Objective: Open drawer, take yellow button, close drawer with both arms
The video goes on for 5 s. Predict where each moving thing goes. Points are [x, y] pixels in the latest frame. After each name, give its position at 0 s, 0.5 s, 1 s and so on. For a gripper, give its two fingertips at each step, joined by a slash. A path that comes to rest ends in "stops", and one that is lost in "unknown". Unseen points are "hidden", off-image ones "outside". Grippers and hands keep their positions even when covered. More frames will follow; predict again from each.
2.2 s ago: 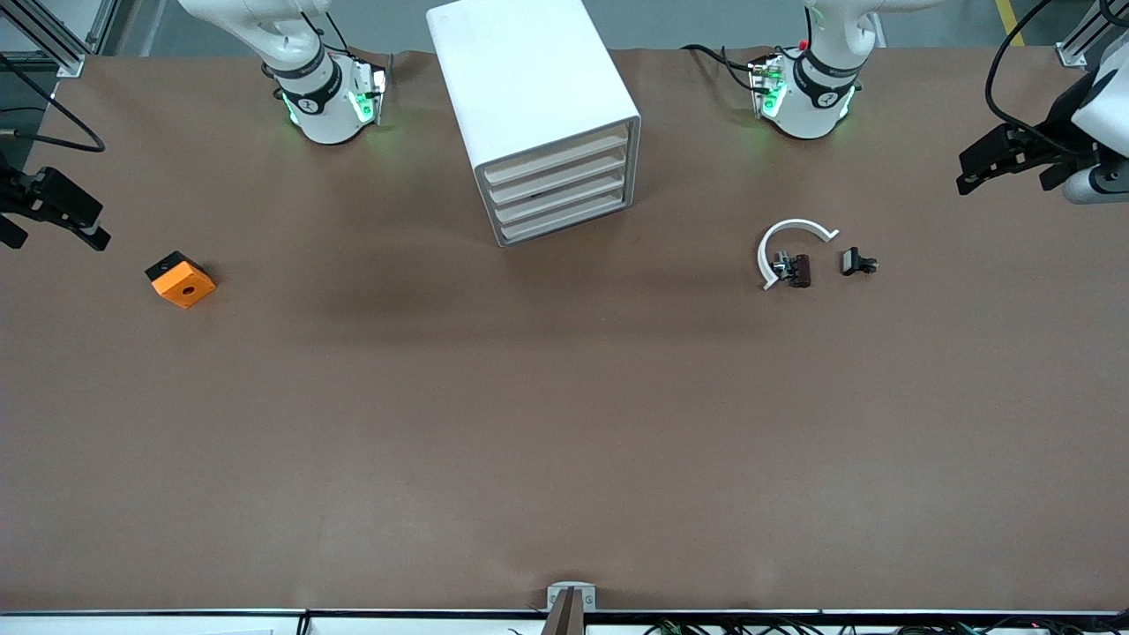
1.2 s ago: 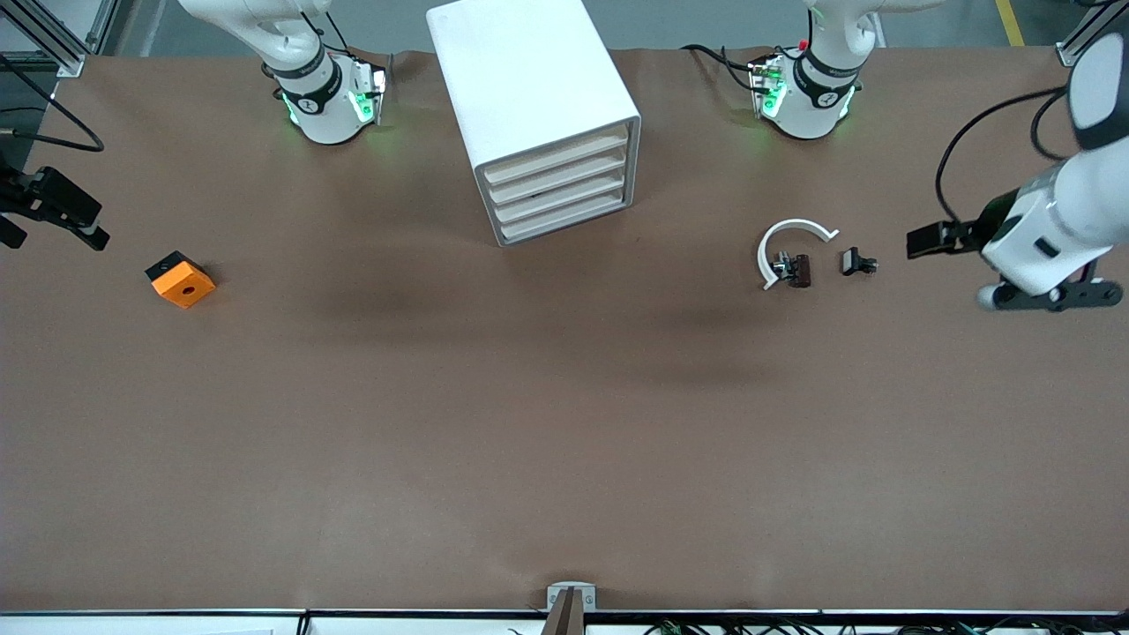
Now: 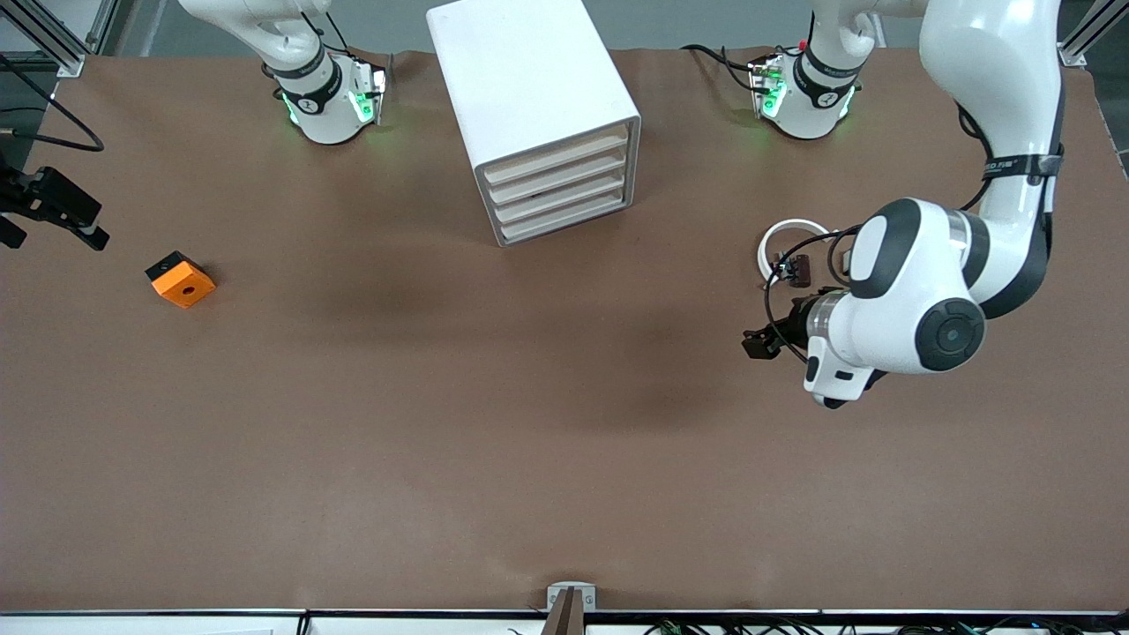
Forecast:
white top drawer: [540, 95] [540, 95] [540, 95] [540, 95] [540, 95] [540, 95] [540, 95] [540, 95] [540, 95] [544, 106] [556, 145]
yellow push button with dark body: hidden hidden hidden hidden hidden hidden hidden hidden hidden [558, 148] [571, 171]
robot's left gripper: [748, 336]/[792, 305] [716, 338]/[736, 289] [705, 307]/[717, 259] [679, 289]/[686, 241] [659, 281]/[665, 234] [629, 264]/[631, 221] [600, 233]/[598, 193] [568, 189]/[567, 155] [553, 166]/[552, 142] [553, 155]/[553, 151] [578, 202]/[577, 198]

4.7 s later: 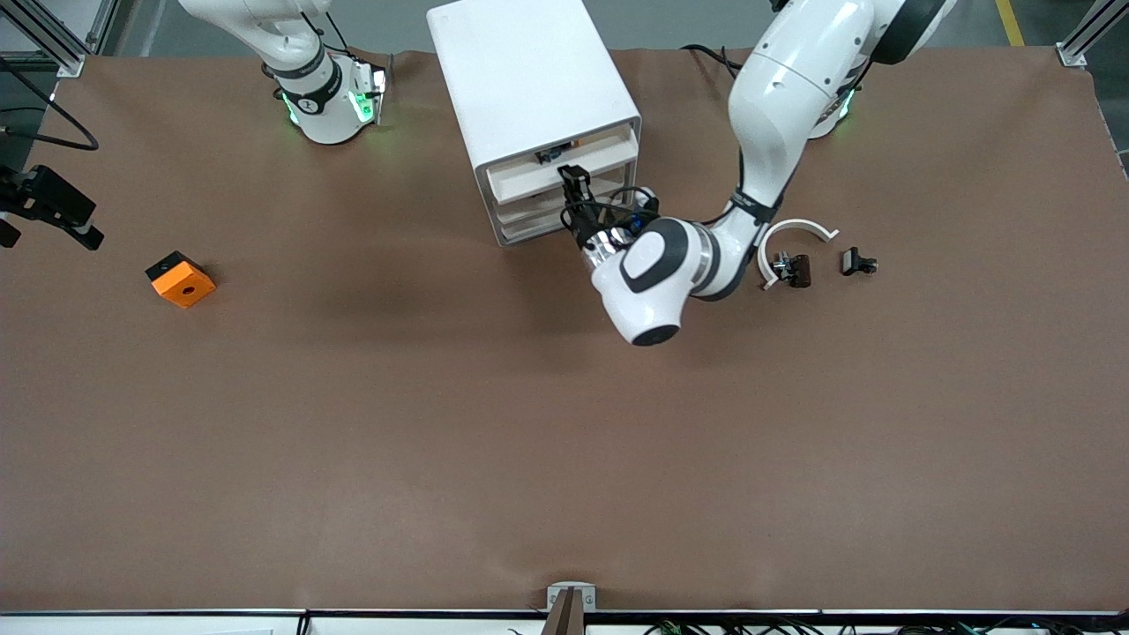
white top drawer: [547, 115] [563, 168] [570, 190] stops
yellow push button with dark body: [558, 148] [582, 188] [581, 211] stops
robot's left gripper: [561, 171]/[560, 166] [585, 217]/[585, 213] [601, 250]/[600, 237] [642, 302]/[641, 264] [703, 349]/[703, 302] [759, 371]/[763, 316] [808, 372]/[820, 314] [852, 357]/[887, 308] [857, 337]/[909, 305] [814, 329]/[870, 308] [750, 319]/[805, 306]
robot's right gripper: [18, 241]/[96, 244] [21, 242]/[99, 244] [64, 250]/[140, 249] [161, 238]/[230, 246] [286, 196]/[346, 219] [404, 177]/[455, 210] [500, 190]/[539, 228] [542, 210]/[578, 249] [554, 202]/[591, 240] [558, 203]/[591, 237] [567, 213]/[583, 230]

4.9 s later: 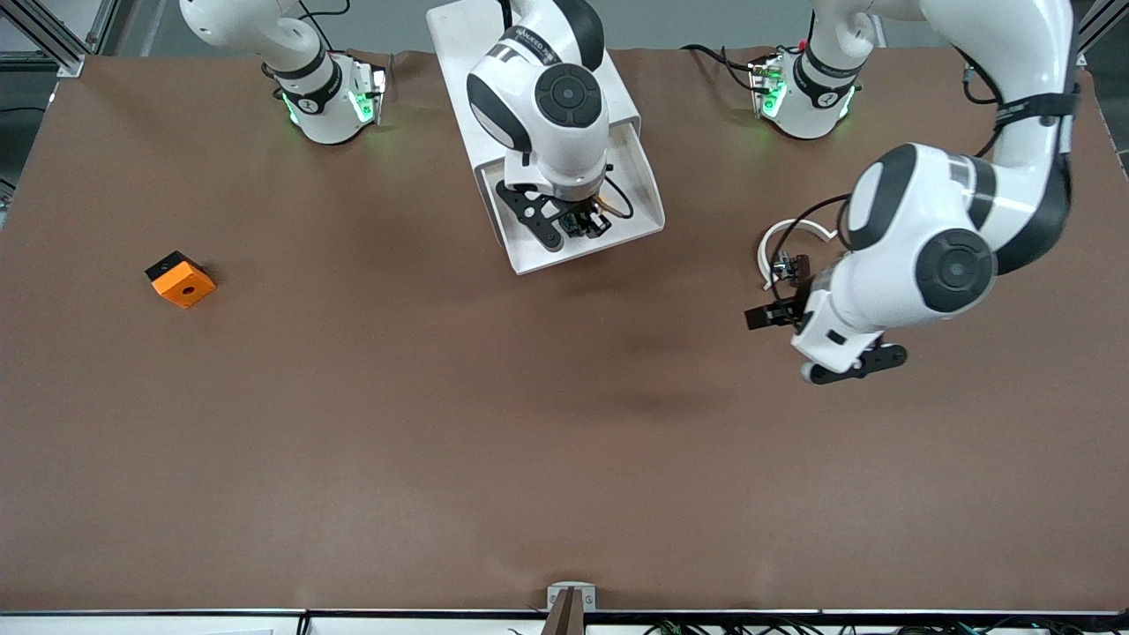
white top drawer: [570, 190] [570, 190] [570, 190] [567, 182] [551, 134] [540, 95] stops
yellow push button with dark body: [582, 213] [542, 223] [364, 263] [229, 309] [218, 339] [235, 346] stops
robot's left gripper: [758, 320]/[813, 306] [710, 316]/[764, 307] [638, 303]/[688, 289] [591, 270]/[640, 254] [569, 217]/[617, 202] [549, 183]/[596, 168] [548, 181]/[595, 165] [625, 279]/[672, 253] [749, 346]/[798, 314] [815, 339]/[870, 309] [870, 316]/[932, 292]
robot's right gripper: [568, 213]/[583, 229] [522, 216]/[538, 234] [335, 249]/[361, 260] [200, 328]/[227, 328] [211, 349]/[234, 350] [225, 357]/[245, 359] [226, 360]/[249, 361] [175, 346]/[227, 347] [141, 267]/[205, 269] [77, 225]/[150, 229] [42, 211]/[119, 216]

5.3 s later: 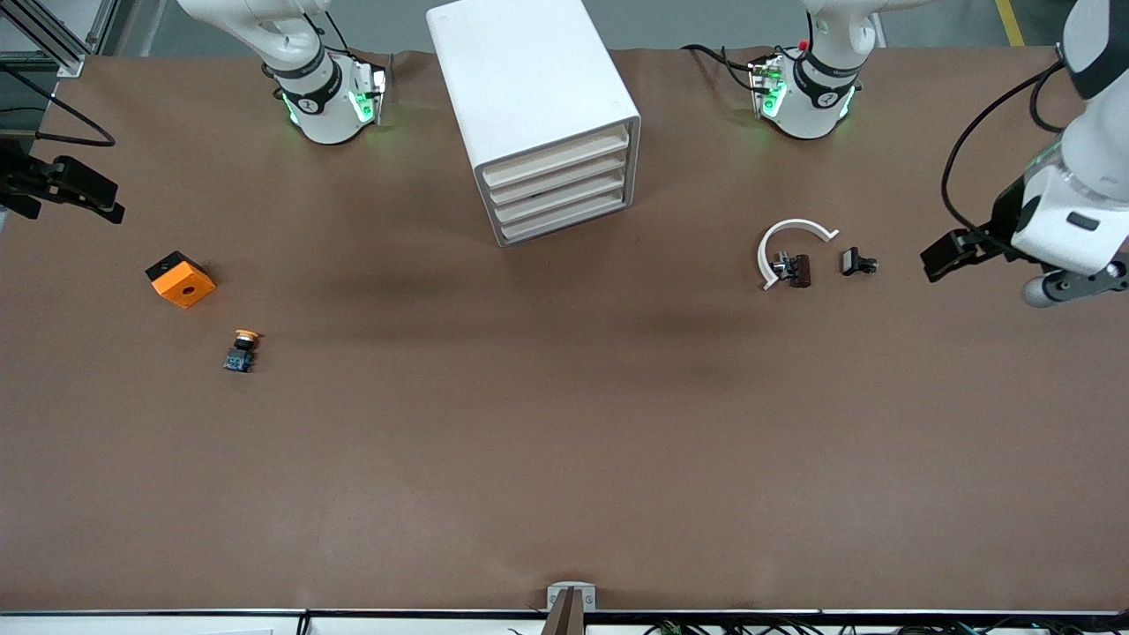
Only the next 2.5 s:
robot's left gripper: [931, 276]/[1002, 256] [997, 220]/[1073, 211] [996, 198]/[1073, 192] [978, 187]/[1054, 183] [964, 179]/[1040, 175] [959, 179]/[1036, 177]

